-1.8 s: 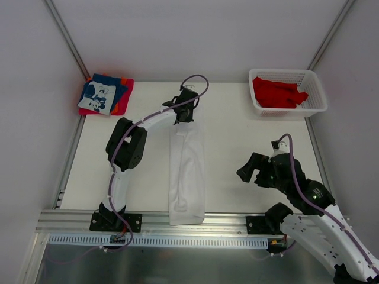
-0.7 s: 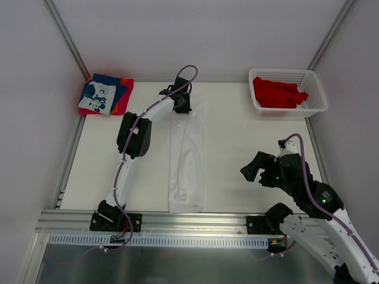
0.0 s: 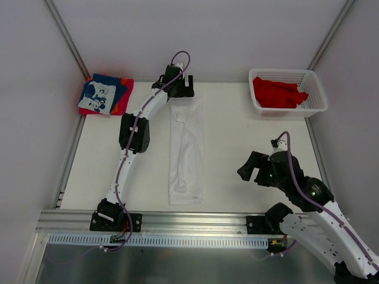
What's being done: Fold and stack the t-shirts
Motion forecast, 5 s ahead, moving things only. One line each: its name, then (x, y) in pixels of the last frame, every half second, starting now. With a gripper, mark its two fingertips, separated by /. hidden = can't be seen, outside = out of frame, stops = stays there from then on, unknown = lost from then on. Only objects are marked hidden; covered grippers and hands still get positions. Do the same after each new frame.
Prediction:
robot's left gripper: (179, 95)/(194, 94) (176, 82)/(199, 85) (155, 185)/(172, 184) (161, 198)/(175, 196) (170, 195)/(182, 193) (168, 196)/(179, 193) (170, 194)/(180, 192) (171, 194)/(180, 191) (172, 194)/(174, 193) (173, 194)/(174, 194) (176, 190)/(176, 190)
robot's right gripper: (239, 171)/(258, 175) (232, 169)/(252, 173) (221, 181)/(239, 186) (199, 183)/(217, 187) (186, 179)/(203, 183) (198, 193)/(215, 198) (195, 189)/(211, 194) (192, 193)/(200, 195) (194, 196)/(197, 197) (198, 198)/(198, 198) (200, 196)/(201, 196)

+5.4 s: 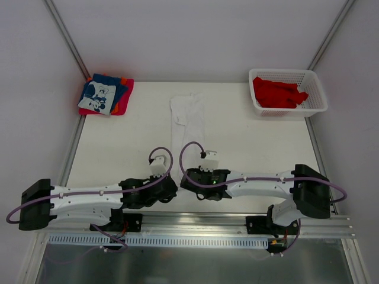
white t-shirt: (188, 143) (188, 137) (188, 133) (189, 130) (189, 131) (189, 129) stops
robot's left gripper: (176, 187)/(177, 187) (177, 176)/(177, 176) (171, 167)/(172, 167) (170, 158)/(171, 158) (177, 154)/(178, 154) (179, 137)/(179, 137) (179, 139)/(180, 139) (179, 137)/(180, 137) (169, 135)/(188, 134) (167, 108)/(188, 107) (144, 133)/(165, 132)
robot's right gripper: (200, 183)/(201, 183) (201, 173)/(201, 173) (197, 160)/(198, 160) (198, 156)/(198, 156) (204, 150)/(204, 150) (204, 137)/(205, 137) (203, 138)/(203, 138) (202, 134)/(207, 134) (201, 131)/(220, 133) (211, 122)/(232, 125) (196, 129)/(200, 130)

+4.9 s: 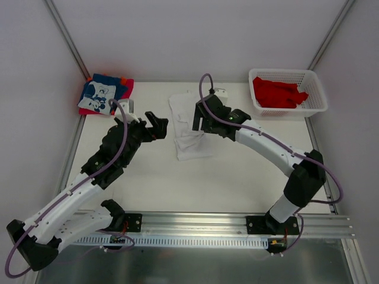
white t-shirt: (191, 127) (191, 127) (191, 127) (191, 127) (191, 126) (191, 125) (190, 121) (190, 117) (190, 115) (190, 114) (194, 109)
robot's left gripper: (146, 120)/(167, 119) (138, 144)/(158, 143) (140, 150)/(160, 147) (139, 150)/(159, 148) (139, 150)/(159, 148) (140, 151)/(160, 149) (140, 152)/(160, 150) (141, 154)/(161, 151) (144, 155)/(164, 153) (148, 156)/(167, 154) (148, 159)/(166, 158)
robot's right gripper: (197, 125)/(215, 127) (191, 134)/(191, 134) (189, 145)/(189, 145) (190, 150)/(190, 150) (190, 151)/(190, 151) (191, 145)/(191, 145) (190, 142)/(190, 142) (188, 136)/(188, 136) (190, 133)/(190, 133) (189, 123)/(189, 123) (190, 109)/(192, 109)

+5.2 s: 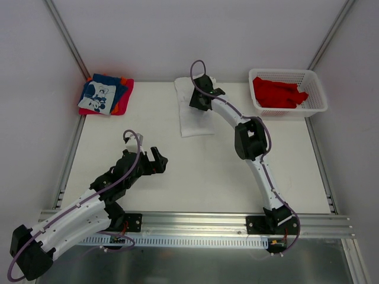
robot's left gripper: (148, 160)/(166, 159) (149, 162)/(168, 161) (165, 135)/(183, 134) (178, 136)/(191, 131) (181, 137)/(192, 129) (191, 132)/(201, 124) (189, 138)/(202, 127) (184, 143)/(197, 131) (190, 137)/(200, 125) (191, 135)/(200, 124) (192, 136)/(193, 135)
robot's right gripper: (192, 106)/(199, 108) (191, 104)/(204, 107) (224, 109)/(243, 114) (229, 137)/(246, 143) (225, 128)/(241, 134) (233, 121)/(249, 128) (235, 121)/(251, 128) (237, 121)/(253, 128) (238, 121)/(255, 129) (238, 122)/(255, 130) (238, 124)/(255, 132)

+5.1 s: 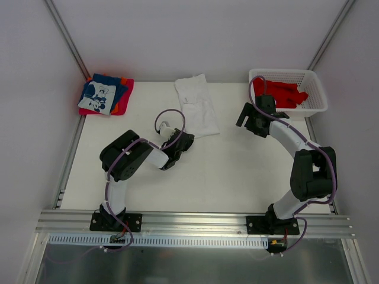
white t-shirt: (197, 107) (197, 109) (194, 126) (192, 141) (191, 154) stops
robot's left gripper: (192, 136)/(193, 135) (191, 138)/(191, 138) (188, 163)/(188, 162) (184, 182)/(185, 182) (181, 180)/(182, 180) (180, 179)/(181, 179) (178, 181)/(178, 181) (176, 182)/(177, 181) stops
robot's right gripper: (238, 125)/(255, 132) (238, 128)/(255, 135) (239, 132)/(256, 140) (238, 137)/(255, 145) (230, 154)/(248, 160) (216, 180)/(232, 186) (201, 173)/(217, 180) (216, 191)/(232, 194) (215, 177)/(222, 181) (200, 175)/(210, 181) (192, 175)/(199, 182)

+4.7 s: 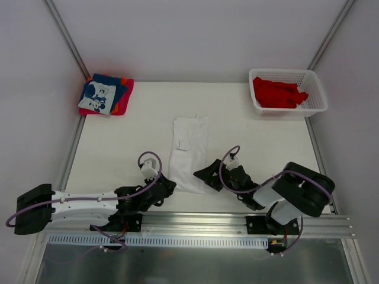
white t-shirt: (189, 154) (189, 156) (189, 156) (191, 156) (192, 155) (194, 151) (195, 147) (196, 143) (195, 139) (195, 138) (197, 135)
robot's left gripper: (174, 183)/(175, 183) (174, 183)/(175, 182) (174, 183)/(174, 183) (174, 183)/(174, 183) (174, 183)/(175, 183) (180, 176)/(181, 175) (181, 167)/(182, 167) (175, 148)/(176, 148) (177, 140)/(178, 140) (182, 130)/(182, 130) (182, 127)/(183, 127)
robot's right gripper: (194, 174)/(203, 181) (193, 181)/(202, 187) (200, 185)/(211, 192) (194, 186)/(201, 191) (200, 193)/(200, 193) (207, 191)/(207, 191) (208, 173)/(208, 173) (205, 155)/(205, 155) (207, 146)/(207, 146) (210, 133)/(210, 133) (207, 127)/(207, 127)

